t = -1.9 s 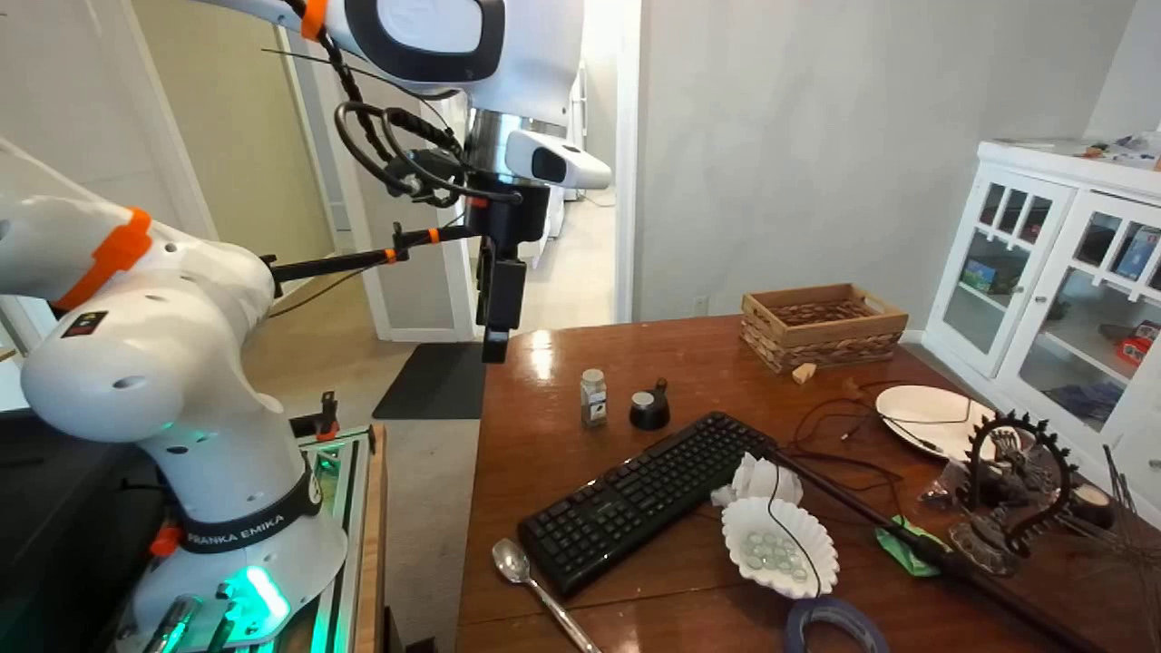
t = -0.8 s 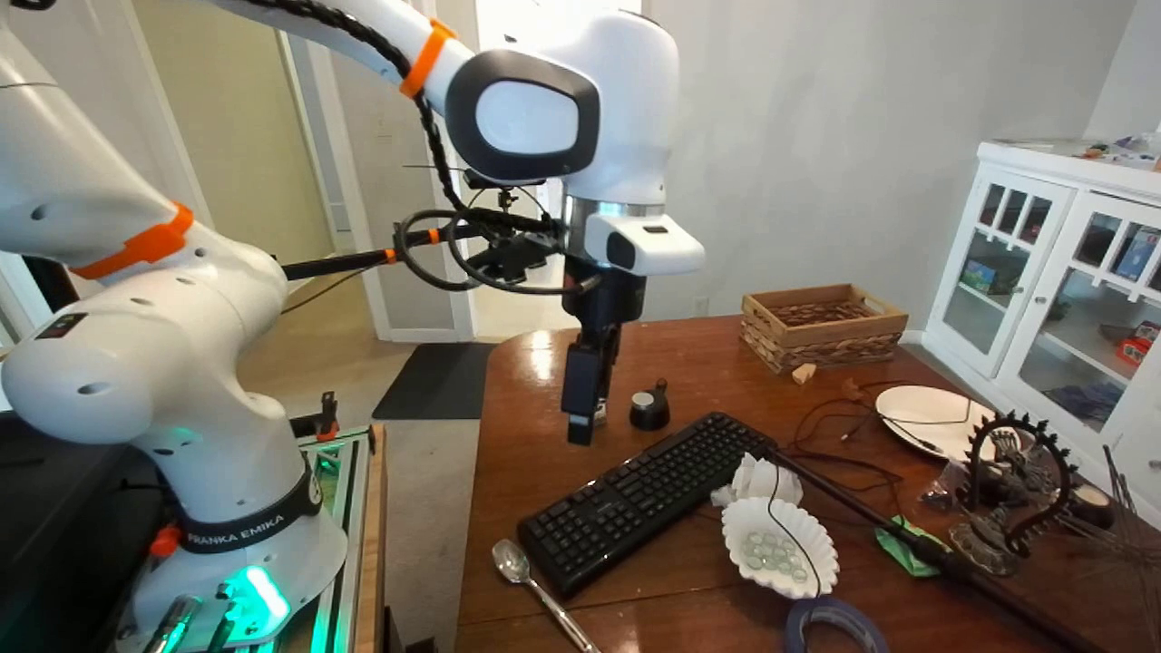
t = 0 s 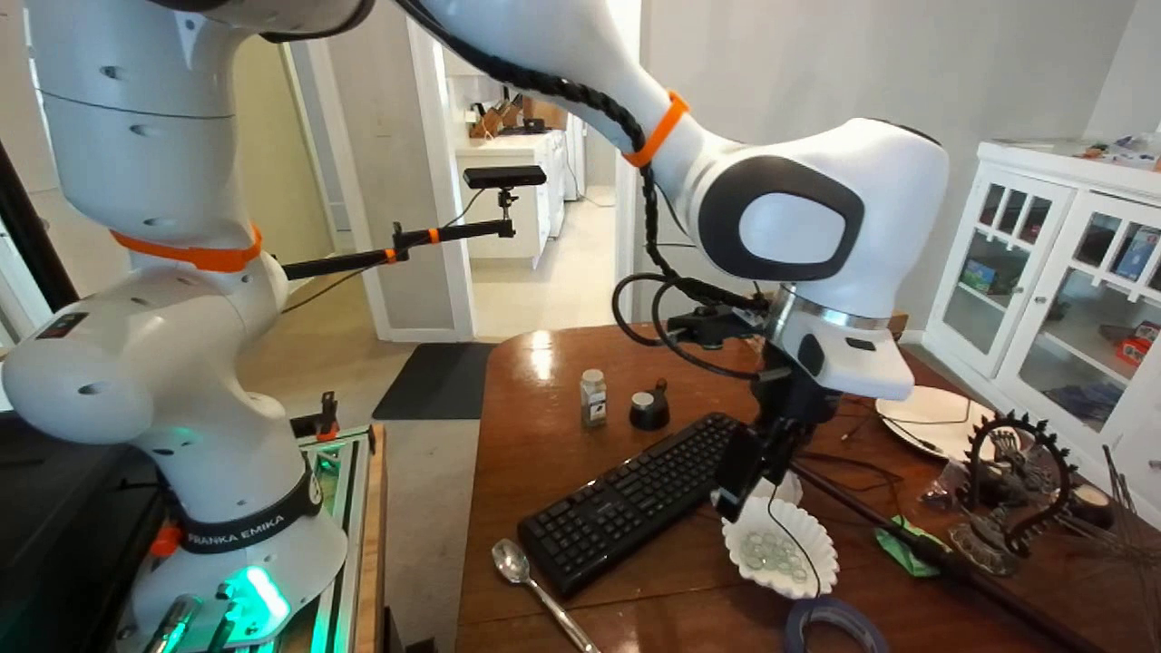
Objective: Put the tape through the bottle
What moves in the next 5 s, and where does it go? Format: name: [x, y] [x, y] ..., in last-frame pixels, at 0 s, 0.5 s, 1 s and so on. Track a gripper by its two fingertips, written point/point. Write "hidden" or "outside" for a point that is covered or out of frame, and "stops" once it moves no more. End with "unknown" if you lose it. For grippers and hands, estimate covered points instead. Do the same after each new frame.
blue tape roll: [836, 639] [836, 639] [836, 639] [836, 639] [836, 639] [836, 639] [835, 638] [832, 638] [828, 637] [833, 644] [919, 635]
gripper: [726, 516]/[765, 482] [753, 529]/[796, 498] [768, 546]/[819, 522] [807, 569]/[867, 557] [855, 592]/[920, 584] [869, 636]/[933, 630] [856, 640]/[920, 638] [846, 651]/outside outside outside [947, 651]/[965, 651]

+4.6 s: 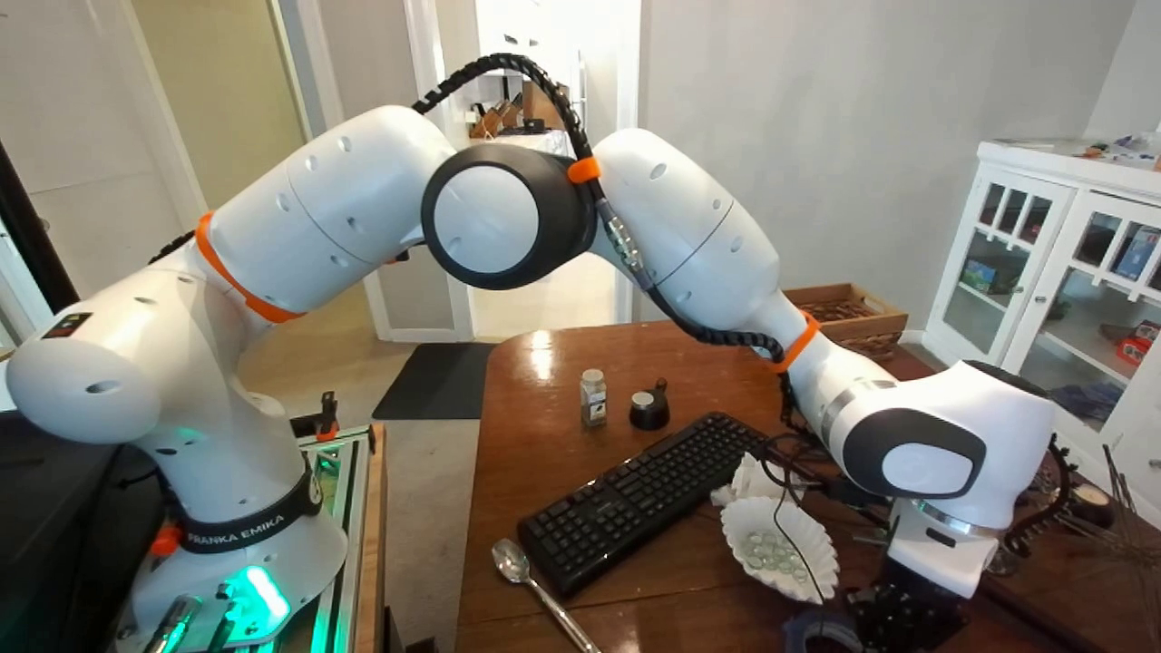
blue tape roll: [835, 646] [940, 632] [924, 594] [889, 556] [812, 521] [781, 483] [743, 446] [687, 410] [646, 380] [621, 363] [594, 360]
gripper: outside [982, 647]/[1001, 645] [1012, 629]/[1030, 625] [926, 544]/[941, 541] [841, 522]/[851, 519] [839, 517]/[849, 514] [743, 428]/[748, 424] [658, 377]/[660, 373] [664, 377]/[665, 373] [616, 351]/[617, 348] [596, 353]/[596, 348]

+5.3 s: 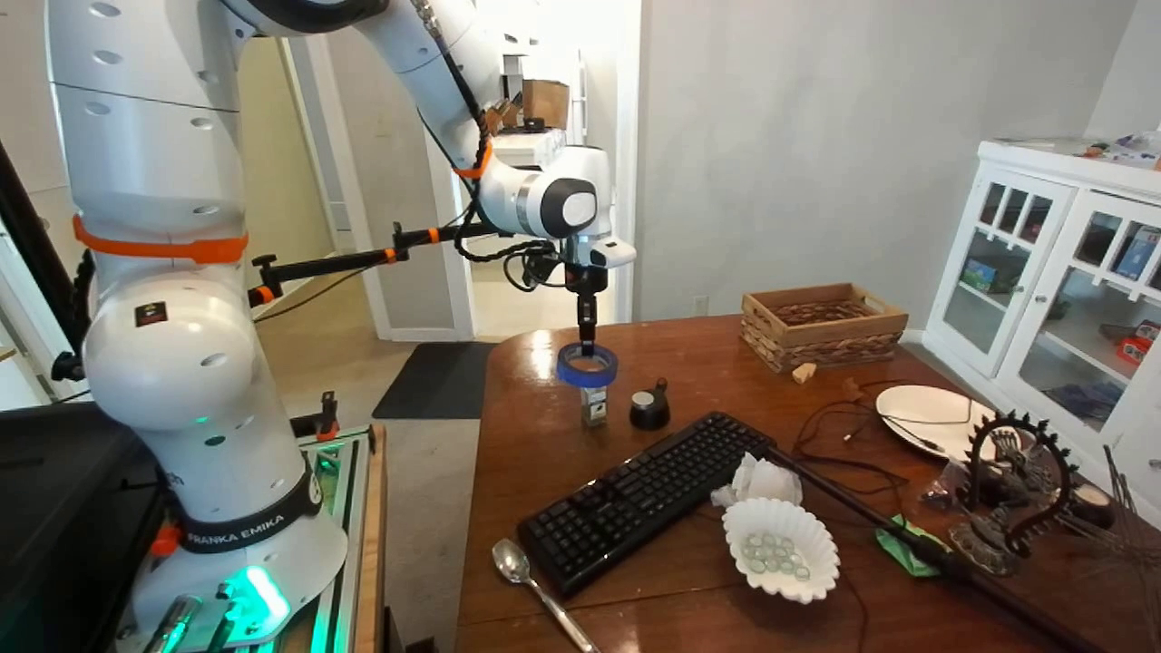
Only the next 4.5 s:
blue tape roll: [586, 365] [581, 365] [584, 360] [588, 356] [589, 364] [586, 379] [582, 392] [580, 402] [578, 412] [576, 422]
gripper: [589, 355]/[589, 350] [584, 354]/[584, 349] [573, 356]/[571, 353] [587, 345]/[584, 343] [588, 356]/[585, 354] [584, 372]/[582, 370] [581, 384]/[579, 381] [578, 393]/[577, 389] [578, 397]/[574, 384] [588, 372]/[582, 355]

